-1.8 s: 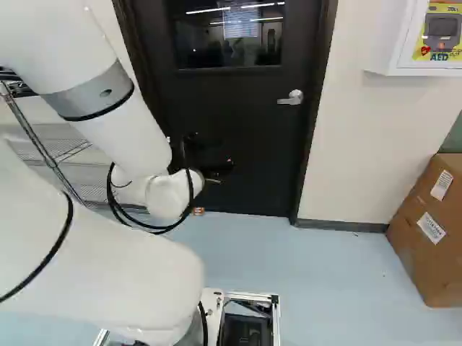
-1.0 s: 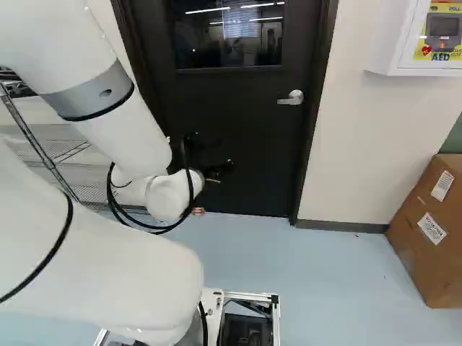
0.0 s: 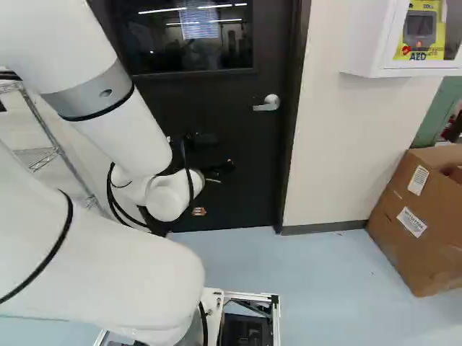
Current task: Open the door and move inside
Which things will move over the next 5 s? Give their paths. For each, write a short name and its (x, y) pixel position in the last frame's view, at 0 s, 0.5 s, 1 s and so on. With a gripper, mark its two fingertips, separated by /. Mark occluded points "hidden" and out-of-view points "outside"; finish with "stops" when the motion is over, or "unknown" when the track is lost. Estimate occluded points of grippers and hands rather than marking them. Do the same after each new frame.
dark door with window and silver handle: (191, 105) (166, 107) (157, 108) stops
black robot gripper: (230, 160)/(235, 161) (230, 160)/(235, 161) (231, 159)/(236, 160) (231, 153)/(236, 154) (231, 143)/(236, 145) (231, 132)/(236, 133) (229, 119)/(234, 119) (225, 105)/(230, 104) (228, 104)/(233, 104) (231, 105)/(236, 104) (233, 112)/(238, 110)

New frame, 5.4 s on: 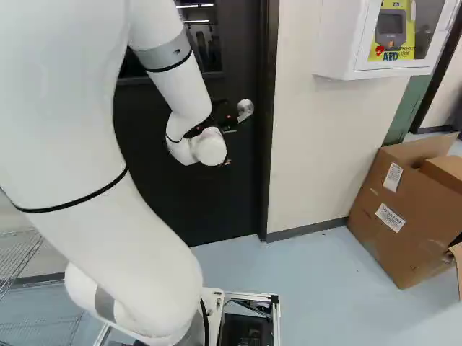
black robot gripper: (232, 119)/(238, 118) (231, 129)/(236, 128) (231, 135)/(236, 134) (231, 127)/(236, 127) (230, 119)/(235, 118) (233, 111)/(238, 110) (235, 103)/(240, 102) (236, 109)/(241, 109) (237, 116)/(242, 115) (235, 120)/(240, 119) (233, 124)/(238, 123)

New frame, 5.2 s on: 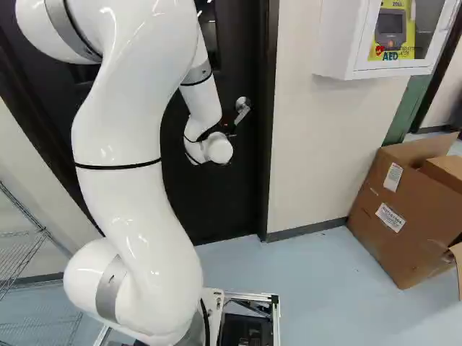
dark door with window and silver handle: (156, 107) (153, 105) (151, 104) (149, 103) stops
black robot gripper: (232, 125)/(237, 125) (228, 123)/(232, 122) (225, 119)/(230, 118) (227, 119)/(232, 118) (234, 119)/(238, 119) (238, 121)/(243, 121) (242, 127)/(246, 128) (245, 136)/(250, 137) (249, 146)/(253, 147) (249, 150)/(254, 151) (250, 153)/(254, 155)

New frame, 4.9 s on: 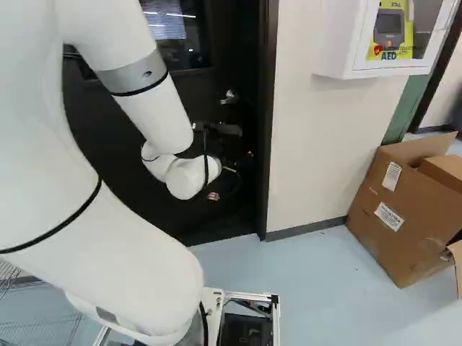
dark door with window and silver handle: (149, 103) (137, 110) (132, 115) (133, 120) (138, 125) stops
black robot gripper: (250, 153)/(254, 155) (250, 153)/(254, 155) (250, 153)/(254, 155) (250, 153)/(254, 155) (250, 153)/(254, 155) (249, 153)/(254, 155) (248, 152)/(252, 154) (245, 151)/(249, 153) (241, 150)/(246, 152) (236, 150)/(241, 151) (230, 150)/(235, 151)

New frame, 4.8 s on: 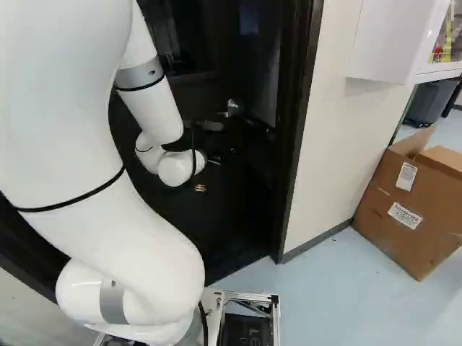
dark door with window and silver handle: (139, 128) (138, 127) (135, 126) (132, 125) (129, 124) (126, 123) (121, 122) (117, 121) (112, 120) (107, 120) (102, 119)
black robot gripper: (233, 150)/(238, 151) (226, 149)/(230, 151) (219, 149)/(224, 150) (212, 147)/(217, 149) (205, 146)/(209, 147) (198, 145)/(202, 146) (191, 144)/(195, 146) (183, 143)/(188, 145) (177, 143)/(181, 145) (170, 143)/(175, 144) (164, 143)/(168, 144)

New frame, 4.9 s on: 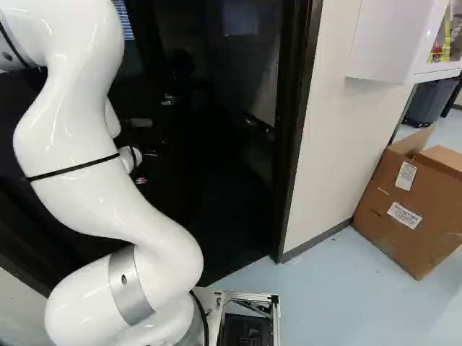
dark door with window and silver handle: (103, 119) (96, 118) (88, 118) (80, 118) (73, 118) (66, 119) (60, 120) (55, 120) (53, 121) (50, 122) (49, 122)
black robot gripper: (165, 143)/(170, 144) (157, 143)/(161, 144) (148, 143)/(152, 143) (140, 143)/(144, 143) (132, 142)/(136, 143) (126, 141)/(131, 141) (126, 141)/(130, 141) (126, 141)/(131, 141) (130, 141)/(134, 141) (134, 140)/(138, 140) (144, 139)/(148, 139)

